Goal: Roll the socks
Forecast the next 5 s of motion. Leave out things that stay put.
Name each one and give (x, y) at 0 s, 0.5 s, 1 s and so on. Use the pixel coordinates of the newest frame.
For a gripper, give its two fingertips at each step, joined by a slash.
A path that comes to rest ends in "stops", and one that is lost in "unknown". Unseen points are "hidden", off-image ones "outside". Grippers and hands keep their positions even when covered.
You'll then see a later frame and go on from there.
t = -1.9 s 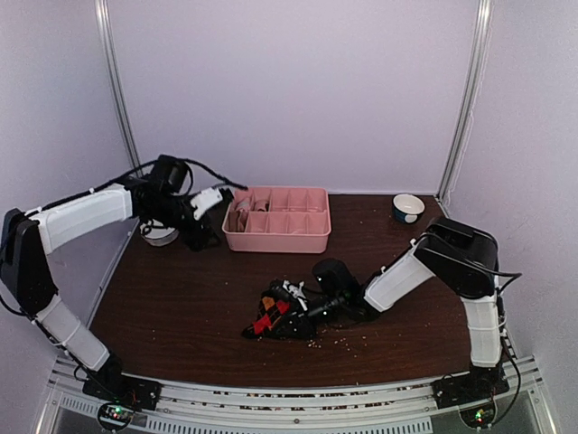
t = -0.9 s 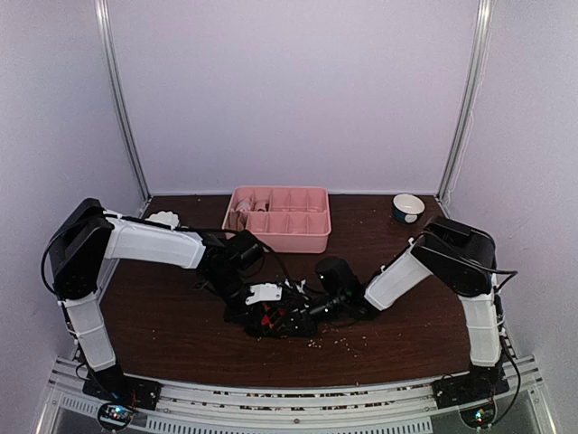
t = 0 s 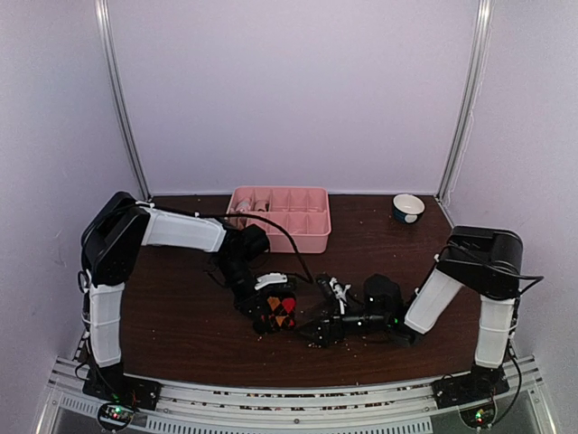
left gripper: (268, 329)/(274, 321) (268, 328)/(273, 321) (268, 327)/(273, 320) (267, 326)/(273, 319) (263, 318)/(269, 312) (257, 309)/(264, 303) (255, 312)/(266, 302) (265, 314)/(278, 301) (272, 312)/(286, 299) (274, 311)/(284, 300) (263, 324)/(271, 318)
right gripper: (303, 339)/(295, 327) (355, 329)/(343, 307) (334, 349)/(317, 331) (288, 347)/(280, 327) (277, 339)/(271, 322) (276, 329)/(271, 317) (274, 320)/(273, 312) (277, 317)/(278, 309) (279, 316)/(280, 308) (281, 316)/(282, 308) (301, 324)/(294, 315)

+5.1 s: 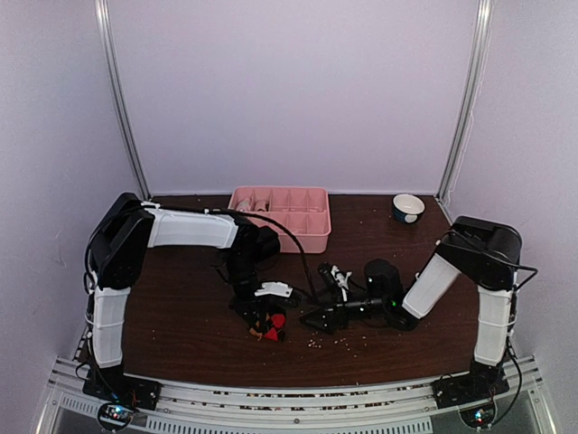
black, red and orange argyle socks: (268, 325) (262, 329) (262, 328) (262, 327) (262, 327) (262, 326) (268, 318) (271, 316) (272, 316) (275, 316) (278, 317)
left gripper: (259, 330)/(266, 325) (255, 335)/(262, 331) (255, 334)/(261, 332) (255, 334)/(261, 331) (255, 334)/(261, 331) (250, 331)/(260, 327) (232, 310)/(246, 312) (252, 325)/(266, 307) (262, 325)/(275, 309) (267, 323)/(277, 313) (271, 322)/(279, 316)
right gripper: (309, 326)/(299, 317) (355, 319)/(337, 299) (338, 354)/(317, 338) (309, 359)/(291, 345) (278, 355)/(266, 338) (277, 348)/(269, 329) (267, 328)/(268, 320) (269, 325)/(272, 317) (272, 325)/(274, 316) (306, 330)/(300, 316) (341, 336)/(326, 316)

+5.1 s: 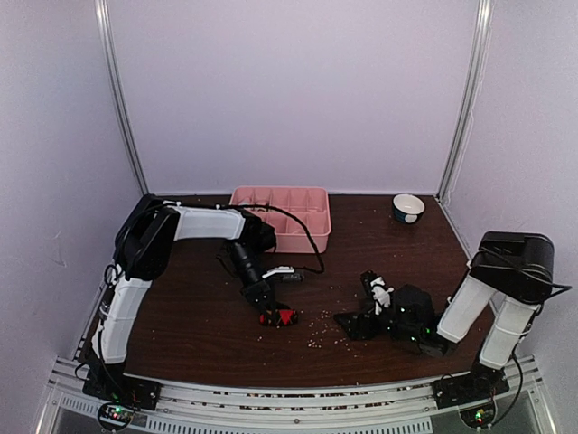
black, red and orange argyle socks: (279, 317) (275, 320) (271, 320) (266, 319) (264, 315) (251, 307) (248, 303) hidden hidden (247, 259) (244, 264)
left gripper: (273, 322)/(279, 317) (270, 324)/(275, 320) (264, 325)/(270, 321) (245, 308)/(254, 303) (208, 267)/(229, 261) (236, 303)/(250, 287) (241, 304)/(252, 292) (241, 294)/(250, 286) (242, 275)/(250, 268) (243, 263)/(250, 257) (240, 268)/(248, 262)
right gripper: (350, 337)/(333, 316) (320, 352)/(299, 338) (292, 339)/(278, 325) (275, 326)/(271, 319) (268, 320)/(267, 312) (256, 305)/(257, 298) (255, 298)/(256, 291) (254, 288)/(255, 281) (307, 288)/(298, 265) (316, 276)/(313, 243) (261, 261)/(272, 236)

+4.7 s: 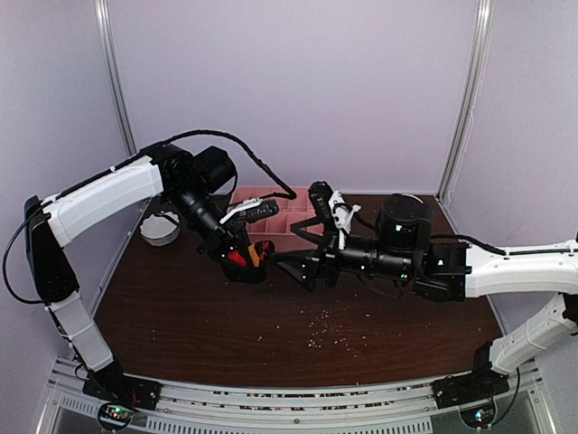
black, red and orange argyle socks: (247, 261) (241, 267) (237, 259) (242, 258) (242, 252) (238, 238) (234, 229) (239, 226) (238, 234) stops
left gripper: (244, 266)/(251, 259) (237, 270)/(244, 265) (234, 266)/(242, 259) (226, 251)/(240, 232) (231, 263)/(244, 236) (233, 254)/(242, 227) (231, 241)/(239, 223) (234, 237)/(242, 227) (235, 256)/(244, 233) (233, 268)/(244, 235) (227, 270)/(241, 232)
right gripper: (275, 259)/(291, 227) (249, 262)/(255, 245) (246, 253)/(248, 244) (251, 254)/(251, 247) (252, 249)/(251, 243) (244, 239)/(244, 232) (236, 233)/(237, 226) (239, 252)/(232, 240) (239, 251)/(228, 238) (238, 245)/(229, 235) (242, 233)/(241, 227)

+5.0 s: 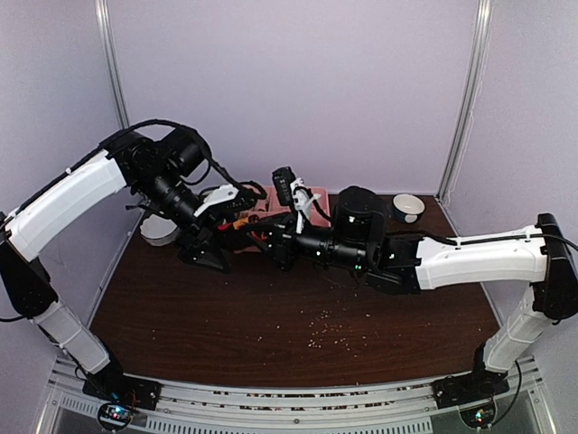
black, red and orange argyle socks: (238, 233) (256, 205) hidden hidden hidden hidden hidden hidden hidden hidden (269, 262)
pink divided organizer box: (277, 220) (277, 220) (277, 220) (278, 222) (279, 225) (291, 243) stops
left gripper: (227, 270)/(240, 231) (168, 257)/(187, 254) (163, 270)/(182, 268) (160, 272)/(180, 271) (157, 275)/(178, 273) (156, 276)/(177, 275) (156, 277)/(177, 276) (156, 277)/(177, 276) (155, 276)/(176, 275) (148, 268)/(167, 262) (138, 253)/(152, 240)
right gripper: (243, 231)/(243, 225) (249, 209)/(247, 201) (254, 228)/(250, 220) (260, 234)/(257, 226) (267, 240)/(263, 232) (286, 263)/(284, 255) (266, 245)/(265, 235) (266, 259)/(264, 250) (264, 268)/(260, 259) (301, 265)/(297, 251) (376, 259)/(374, 234)

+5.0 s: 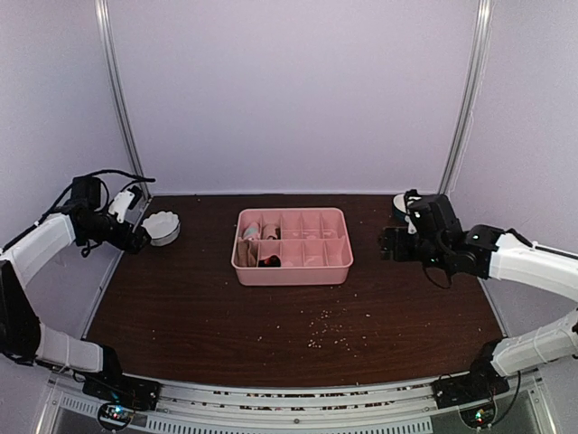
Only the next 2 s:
left gripper: (137, 252)/(151, 238) (151, 264)/(160, 243) stops
right gripper: (382, 259)/(380, 232) (435, 272)/(432, 256) (440, 263)/(443, 242) (435, 257)/(439, 233) (431, 254)/(433, 230)

